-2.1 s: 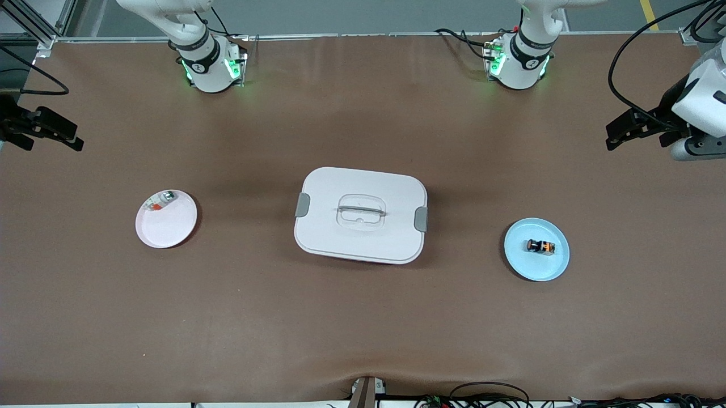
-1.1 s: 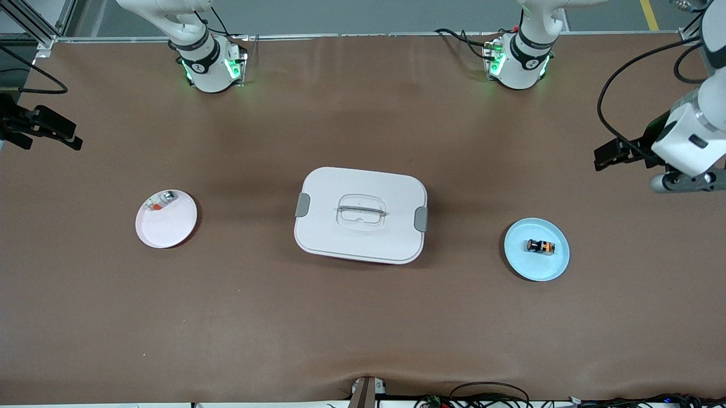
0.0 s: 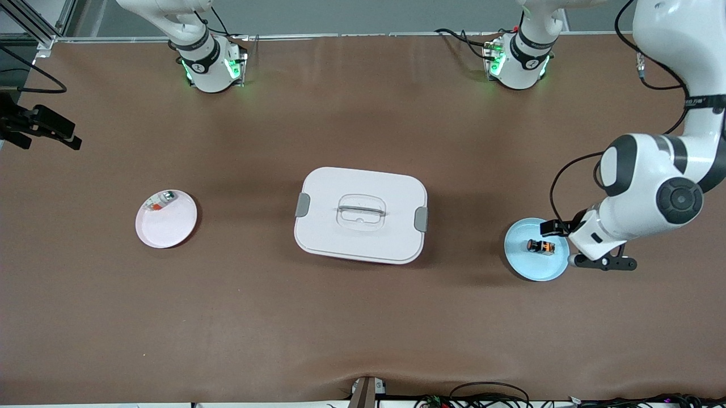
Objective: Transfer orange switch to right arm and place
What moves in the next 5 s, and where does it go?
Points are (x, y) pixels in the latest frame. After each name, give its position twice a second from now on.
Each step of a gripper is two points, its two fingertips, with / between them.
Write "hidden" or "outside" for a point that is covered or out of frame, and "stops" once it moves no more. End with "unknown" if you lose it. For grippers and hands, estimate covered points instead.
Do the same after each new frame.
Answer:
orange and black switch: (541, 247) (541, 247) (541, 247) (541, 247) (542, 246) (546, 245) (560, 235) hidden hidden (422, 165) (400, 157)
robot's left gripper: (545, 234)/(580, 236) (539, 244)/(572, 248) (530, 245)/(561, 250) (528, 245)/(559, 250) (526, 246)/(550, 250) (539, 249)/(563, 252) (551, 236)/(578, 239) (530, 228)/(557, 227) (484, 213)/(507, 204) (425, 188)/(444, 172) (379, 173)/(396, 151)
robot's right gripper: (31, 144)/(78, 145) (31, 144)/(78, 145) (30, 144)/(77, 145) (29, 144)/(76, 145) (54, 118)/(103, 114) (122, 93)/(171, 87) (197, 87)/(240, 79) (241, 103)/(276, 95) (263, 108)/(291, 101) (291, 111)/(312, 103) (308, 107)/(328, 100)

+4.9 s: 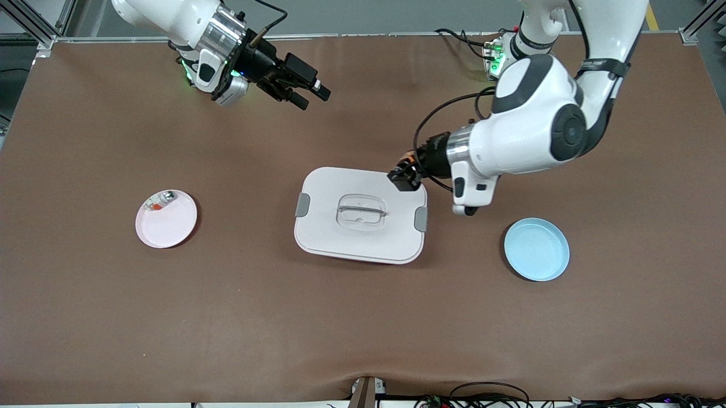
orange and black switch: (410, 160) (377, 151) (364, 148) (361, 148) (361, 147) (361, 147) (361, 147) (361, 148) (356, 159) (347, 148) (287, 128)
robot's left gripper: (391, 177)/(409, 156) (362, 171)/(376, 146) (351, 170)/(363, 144) (348, 168)/(360, 142) (347, 168)/(359, 142) (347, 168)/(359, 142) (347, 168)/(359, 142) (347, 168)/(359, 142) (360, 187)/(377, 152) (429, 216)/(450, 186) (508, 221)/(543, 204)
robot's right gripper: (308, 106)/(328, 98) (312, 119)/(331, 115) (324, 125)/(344, 123) (334, 136)/(355, 136) (342, 150)/(363, 151) (351, 151)/(373, 153) (361, 154)/(372, 155) (362, 155)/(372, 155) (360, 156)/(370, 157) (350, 142)/(362, 141) (282, 123)/(297, 117)

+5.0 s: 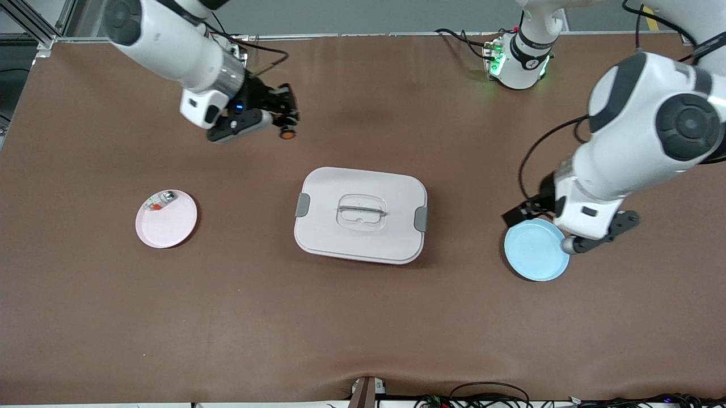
orange and black switch: (287, 128) (188, 142) (166, 169) (156, 198) (153, 220) (162, 224) stops
robot's left gripper: (508, 221)/(543, 204) (559, 209)/(602, 196) (589, 174)/(639, 167) (594, 149)/(645, 143) (591, 146)/(640, 141) (586, 145)/(634, 141) (586, 145)/(634, 142) (591, 145)/(640, 143) stops
robot's right gripper: (282, 123)/(297, 117) (177, 140)/(190, 128) (127, 180)/(137, 166) (134, 211)/(140, 197) (145, 231)/(150, 218) (156, 232)/(160, 220) (159, 232)/(163, 220) (161, 232)/(164, 220) (160, 232)/(164, 219) (148, 243)/(157, 215) (139, 235)/(147, 205)

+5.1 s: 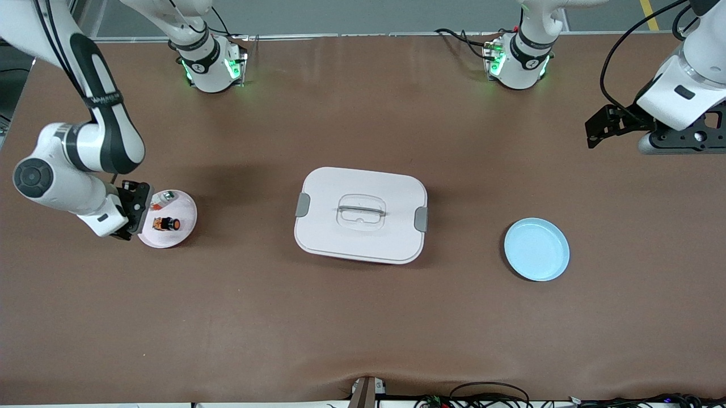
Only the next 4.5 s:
robot's right gripper: (137, 231)/(146, 201) (126, 200)/(142, 169) (98, 180)/(128, 154) (58, 165)/(102, 154) (40, 160)/(85, 161) (46, 156)/(90, 158) (36, 138)/(84, 136) (19, 161)/(68, 158) (22, 169)/(71, 166) (27, 172)/(75, 169)

